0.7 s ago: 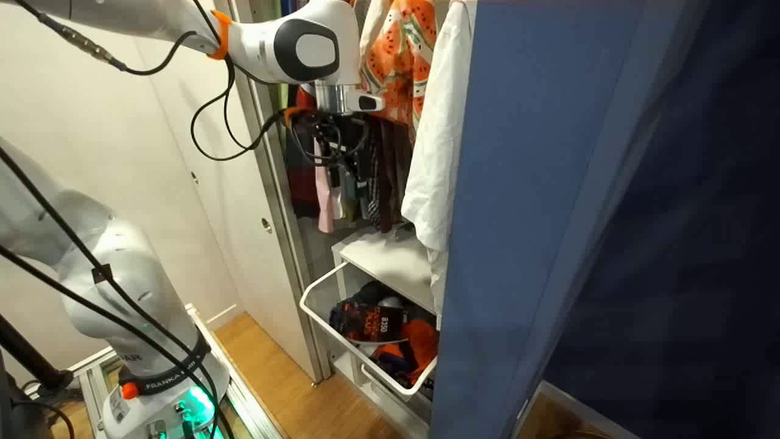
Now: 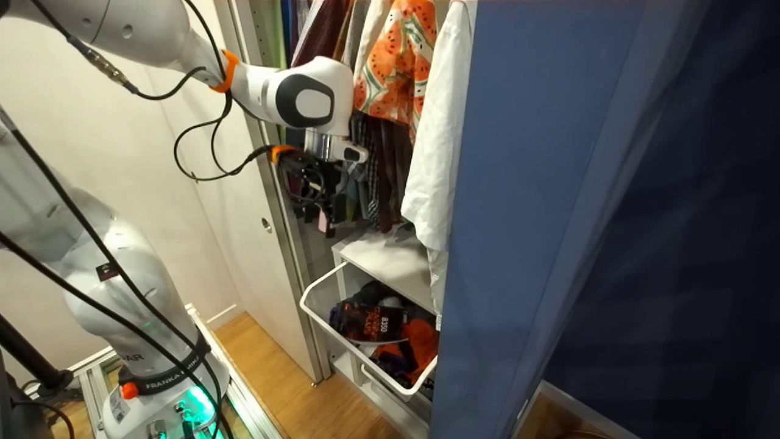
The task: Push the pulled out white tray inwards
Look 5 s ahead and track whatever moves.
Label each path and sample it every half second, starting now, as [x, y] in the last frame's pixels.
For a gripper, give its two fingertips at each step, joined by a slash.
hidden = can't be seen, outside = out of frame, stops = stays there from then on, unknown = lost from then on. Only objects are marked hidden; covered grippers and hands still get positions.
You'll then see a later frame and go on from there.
white mesh tray: [377, 332] [377, 332] [377, 332] [377, 332] [377, 332] [377, 332] [377, 332] [377, 332] [381, 327] [394, 313] [409, 295]
black robot gripper: [329, 235]/[333, 224] [331, 269]/[336, 257] [333, 302]/[339, 291] [335, 335]/[343, 322] [340, 341]/[346, 331] [344, 347]/[350, 339] [344, 354]/[350, 346] [346, 363]/[352, 356] [356, 359]/[362, 352] [374, 346]/[380, 340] [400, 326]/[407, 319]

